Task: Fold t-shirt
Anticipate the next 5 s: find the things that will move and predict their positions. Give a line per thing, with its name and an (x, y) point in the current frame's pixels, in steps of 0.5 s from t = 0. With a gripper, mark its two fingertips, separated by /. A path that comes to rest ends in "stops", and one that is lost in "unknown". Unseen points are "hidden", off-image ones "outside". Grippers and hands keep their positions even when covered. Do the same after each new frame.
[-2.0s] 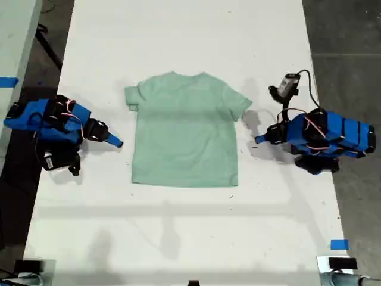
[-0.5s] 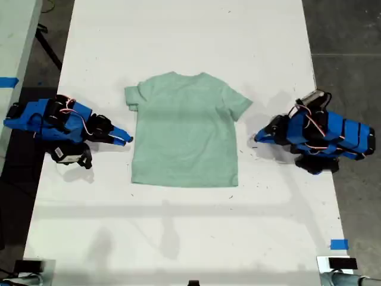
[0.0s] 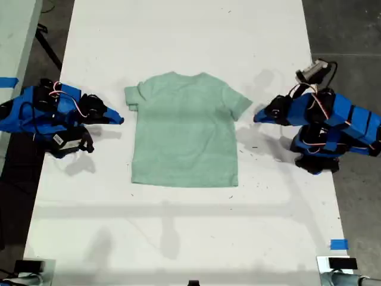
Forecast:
robot's left gripper: (122, 123)/(122, 123) (123, 95)/(123, 95) (122, 83)/(131, 81) (120, 82)/(131, 80) (120, 85)/(131, 83) (120, 87)/(130, 85) (120, 88)/(130, 86) (119, 88)/(129, 86) (117, 89)/(127, 87) (116, 91)/(125, 89) (119, 91)/(130, 88)
robot's right gripper: (256, 120)/(256, 120) (256, 88)/(255, 88) (259, 83)/(245, 78) (257, 96)/(241, 93) (257, 101)/(242, 98) (252, 101)/(250, 101) (250, 87)/(249, 87) (242, 88)/(241, 88) (214, 96)/(213, 96) (201, 100)/(190, 99) (215, 80)/(205, 78)

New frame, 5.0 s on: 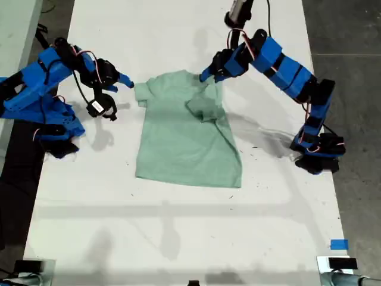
mint green t-shirt: (187, 130) (187, 130) (187, 130) (185, 128) (179, 124) (168, 117) (171, 119) stops
robot's left gripper: (119, 91)/(130, 88) (125, 86)/(138, 84) (133, 88)/(146, 87) (138, 88)/(140, 88) (132, 80)/(132, 80) (136, 69)/(137, 69) (168, 83)/(168, 83) (168, 74)/(183, 75) (139, 92)/(154, 95) (134, 116)/(147, 119) (135, 117)/(147, 119)
robot's right gripper: (215, 80)/(205, 78) (229, 98)/(221, 97) (233, 100)/(226, 99) (235, 101)/(228, 100) (237, 102)/(231, 101) (239, 103)/(232, 102) (243, 107)/(237, 106) (242, 109)/(236, 107) (236, 120)/(225, 121) (227, 134)/(216, 137) (221, 138)/(220, 139)

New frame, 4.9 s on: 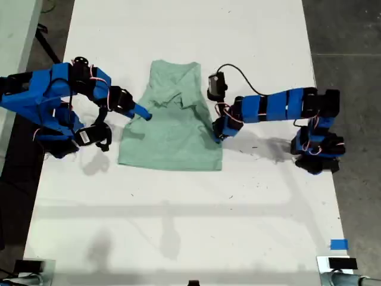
mint green t-shirt: (171, 119) (173, 119) (172, 120) (169, 120) (167, 120) (168, 120) (168, 120) (167, 121) (166, 122) (171, 123) (176, 126)
robot's left gripper: (135, 117)/(147, 119) (136, 118)/(147, 120) (136, 118)/(147, 120) (136, 118)/(147, 121) (136, 122)/(148, 124) (129, 133)/(141, 136) (118, 140)/(131, 142) (121, 142)/(131, 143) (121, 140)/(122, 140) (142, 146)/(143, 147) (170, 157)/(170, 157)
robot's right gripper: (222, 138)/(219, 139) (222, 136)/(222, 136) (202, 135)/(202, 135) (186, 143)/(186, 143) (183, 142)/(179, 142) (197, 131)/(187, 131) (207, 121)/(198, 121) (210, 119)/(202, 119) (213, 120)/(205, 120) (217, 121)/(209, 121) (218, 122)/(211, 123)

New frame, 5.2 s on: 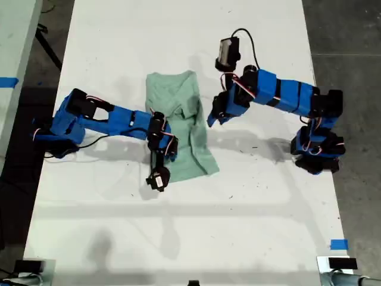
mint green t-shirt: (177, 127) (177, 127) (177, 127) (177, 127) (177, 127) (175, 127) (174, 136) (171, 142) (172, 123) (172, 119) (172, 116)
robot's left gripper: (171, 158)/(172, 158) (155, 144)/(172, 149) (137, 150)/(154, 157) (145, 165)/(160, 171) (153, 173)/(167, 178) (159, 178)/(161, 179) (155, 185)/(157, 186) (152, 188)/(153, 189) (158, 138)/(159, 139) (160, 110)/(161, 110) (156, 96)/(171, 99)
robot's right gripper: (220, 122)/(213, 122) (222, 121)/(214, 121) (220, 135)/(213, 136) (216, 152)/(203, 155) (215, 161)/(204, 165) (209, 168)/(208, 168) (209, 175)/(208, 175) (204, 173)/(202, 174) (195, 132)/(194, 132) (193, 106)/(192, 106) (195, 94)/(180, 95)

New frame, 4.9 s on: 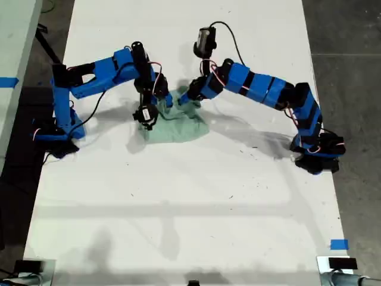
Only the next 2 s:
robot's left gripper: (158, 103)/(168, 105) (131, 69)/(148, 68) (118, 89)/(128, 87) (123, 120)/(124, 120) (120, 139)/(123, 138)
robot's right gripper: (195, 101)/(183, 101) (219, 72)/(209, 71) (254, 85)/(249, 84) (262, 126)/(262, 126) (259, 134)/(259, 134)

